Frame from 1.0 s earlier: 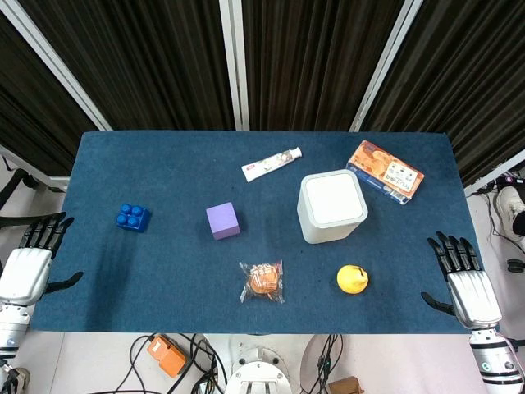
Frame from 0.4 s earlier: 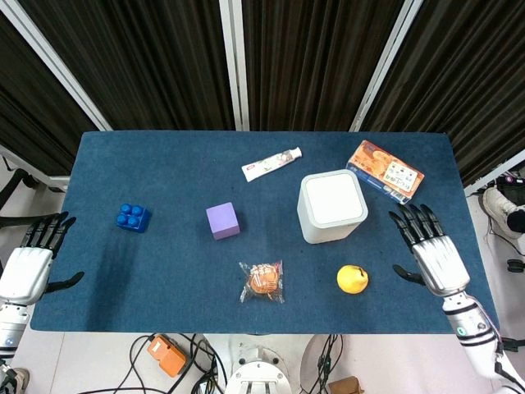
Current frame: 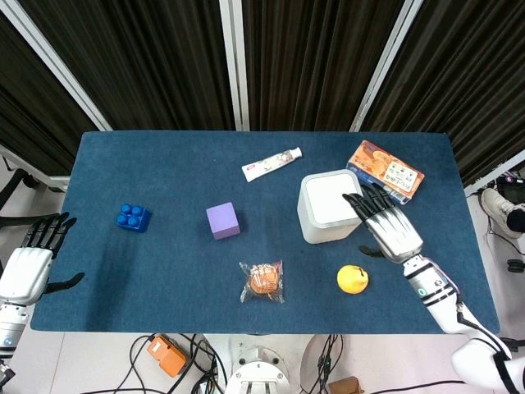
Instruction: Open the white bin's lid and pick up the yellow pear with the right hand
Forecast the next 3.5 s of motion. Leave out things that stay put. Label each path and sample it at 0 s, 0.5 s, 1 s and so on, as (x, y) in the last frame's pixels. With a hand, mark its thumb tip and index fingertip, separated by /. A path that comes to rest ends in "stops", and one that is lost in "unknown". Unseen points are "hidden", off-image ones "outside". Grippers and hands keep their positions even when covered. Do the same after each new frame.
white bin lid: (334, 198) (334, 198) (334, 199) (333, 173) stops
yellow pear: (352, 279) (352, 279) (352, 279) (352, 279) (352, 279) (353, 275) (371, 236) (344, 204)
right robot hand: (359, 247)/(343, 195) (354, 259)/(333, 209) (354, 262)/(335, 213) (362, 272)/(344, 223) (368, 303)/(346, 256) (358, 289)/(347, 259) (371, 253)/(367, 218) (347, 220)/(340, 184)

